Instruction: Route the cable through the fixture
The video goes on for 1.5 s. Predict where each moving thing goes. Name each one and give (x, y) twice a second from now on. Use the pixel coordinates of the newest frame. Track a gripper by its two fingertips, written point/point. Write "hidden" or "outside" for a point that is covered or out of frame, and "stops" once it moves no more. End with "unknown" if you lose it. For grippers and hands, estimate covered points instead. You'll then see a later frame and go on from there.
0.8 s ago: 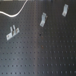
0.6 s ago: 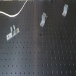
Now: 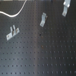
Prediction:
white cable: (15, 15) (22, 8) (24, 4) (24, 4)
robot gripper: outside (67, 3)/(68, 1) (61, 5)/(62, 4) (60, 6)/(61, 4)

